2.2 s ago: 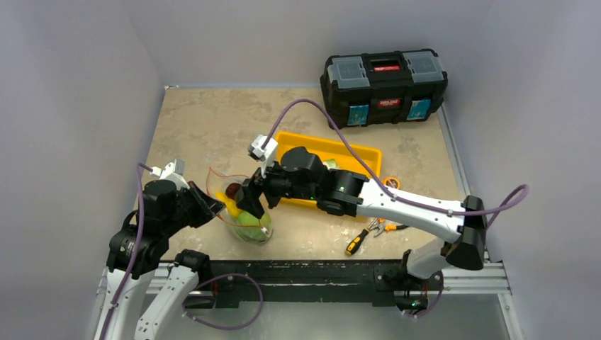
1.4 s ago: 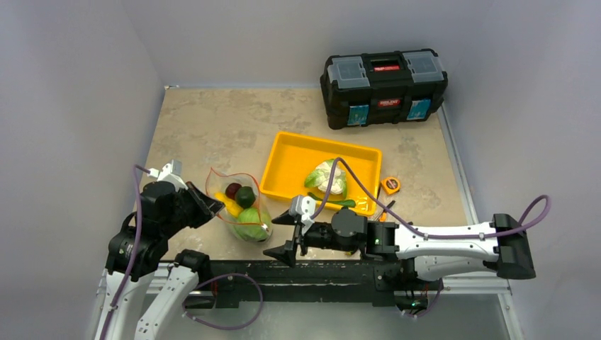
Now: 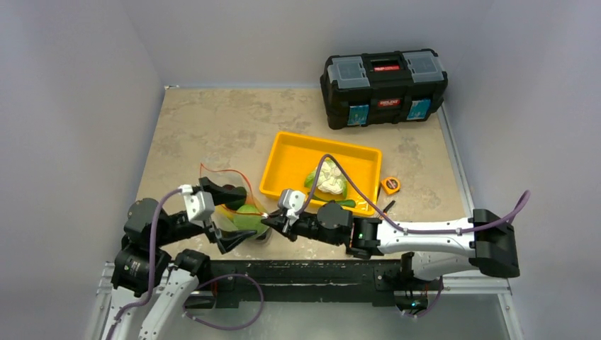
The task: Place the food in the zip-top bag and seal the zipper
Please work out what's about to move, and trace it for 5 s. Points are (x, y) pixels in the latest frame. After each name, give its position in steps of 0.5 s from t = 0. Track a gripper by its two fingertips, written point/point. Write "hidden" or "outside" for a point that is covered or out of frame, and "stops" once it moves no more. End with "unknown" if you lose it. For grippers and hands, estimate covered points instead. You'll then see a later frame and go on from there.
robot's left gripper: (245, 195)/(256, 228) (259, 195)/(258, 229) (261, 198)/(259, 222) (261, 200)/(260, 217) (260, 204)/(260, 215) (259, 211)/(259, 212) (258, 214)/(258, 215) stops
robot's right gripper: (262, 219)/(263, 217) (264, 221)/(264, 219) (264, 221)/(265, 219) (265, 221)/(265, 219) (264, 221)/(265, 218) (262, 225)/(268, 210) (262, 212)/(268, 204) (265, 219)/(271, 211) (265, 218)/(269, 212) (264, 217)/(265, 215) (256, 220)/(257, 217)

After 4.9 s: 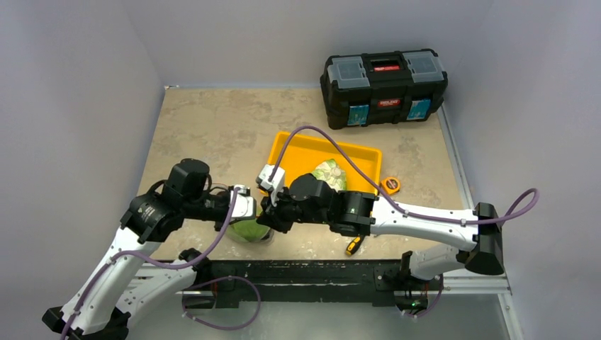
clear zip-top bag with red zipper: (244, 216) (244, 217) (244, 217) (244, 217) (244, 217) (244, 217) (245, 217) (250, 221) (260, 223) stops
light green cabbage: (251, 225) (250, 225) (250, 225) (250, 225) (250, 225) (250, 225) (251, 225) (261, 225) (275, 226) (277, 229) (271, 233)
yellow squash: hidden hidden hidden hidden hidden hidden hidden (235, 229) (243, 232) (247, 233) hidden
light green cucumber: (239, 235) (239, 235) (239, 235) (239, 235) (239, 235) (239, 235) (241, 235) (248, 235) (260, 238) (264, 240) (260, 242)
robot's left gripper: (256, 216)/(256, 217) (252, 216)/(252, 217) (256, 217)/(256, 218) (256, 217)/(256, 218) (257, 211)/(256, 226) (261, 214)/(261, 218) (259, 214)/(259, 216) (255, 212)/(255, 214) (247, 212)/(247, 215) (230, 215)/(230, 217) (231, 211)/(232, 214)
robot's right gripper: (257, 219)/(259, 217) (249, 220)/(252, 213) (258, 225)/(262, 213) (261, 222)/(262, 219) (261, 219)/(261, 218) (260, 220)/(261, 218) (263, 219)/(263, 217) (269, 216)/(270, 215) (290, 217)/(290, 215) (307, 210)/(308, 208) (267, 223)/(277, 205)

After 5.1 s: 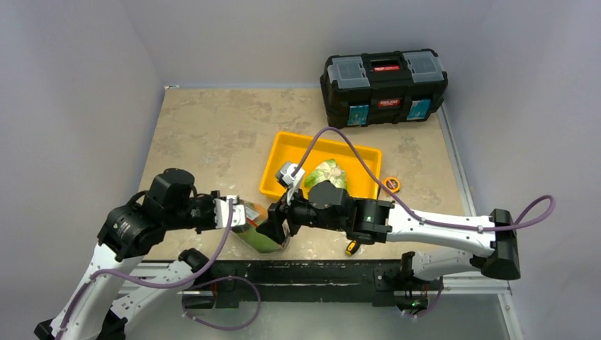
clear zip-top bag with red zipper: (258, 226) (249, 229) (256, 229) (271, 226) (257, 222) (208, 210) (183, 205) (181, 193) (208, 164) (215, 164) (215, 164)
dark green avocado: (242, 225) (239, 228) (244, 228) (266, 221) (254, 217) (202, 204) (174, 205) (176, 188) (205, 152) (224, 148) (224, 148)
light green cabbage: (269, 234) (266, 232) (271, 233) (291, 231) (278, 229) (229, 216) (203, 208) (203, 198) (224, 164) (231, 164) (231, 164)
yellow squash: hidden (228, 236) (234, 235) (254, 229) (241, 225) (191, 216) (168, 213) (164, 207) (192, 165) (204, 152) (204, 152)
dark red round fruit: hidden hidden hidden (251, 215) (241, 210) (190, 199) (163, 202) (160, 194) (193, 159) (210, 162) (210, 162)
light green cucumber: (258, 242) (249, 244) (254, 246) (273, 243) (262, 240) (209, 230) (186, 219) (180, 221) (196, 180) (198, 170) (198, 170)
dark purple eggplant: hidden hidden hidden hidden hidden (234, 233) hidden (199, 222) (214, 189) (209, 187) (209, 187)
robot's left gripper: (232, 210)/(232, 213) (233, 212)/(233, 215) (231, 212)/(231, 215) (226, 205)/(226, 208) (188, 177)/(212, 210) (133, 177)/(172, 198) (134, 195)/(167, 219) (144, 195)/(176, 219) (146, 198)/(177, 223) (150, 201)/(179, 225) (139, 198)/(171, 217)
robot's right gripper: (257, 227)/(270, 209) (235, 222)/(241, 215) (250, 215)/(251, 213) (273, 210)/(274, 209) (258, 209)/(259, 207) (200, 182)/(201, 181) (167, 204)/(168, 203) (180, 164)/(181, 164) (213, 143)/(214, 142) (231, 146)/(238, 143) (258, 127)/(275, 119)

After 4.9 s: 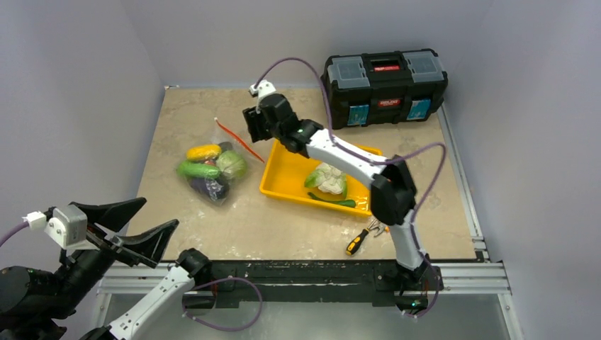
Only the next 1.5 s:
robot's left gripper: (145, 198)/(175, 219) (139, 188)/(173, 199) (131, 183)/(167, 191) (123, 184)/(159, 191)
robot's right gripper: (249, 130)/(265, 123) (327, 151)/(357, 141) (414, 156)/(443, 152) (418, 152)/(446, 152)

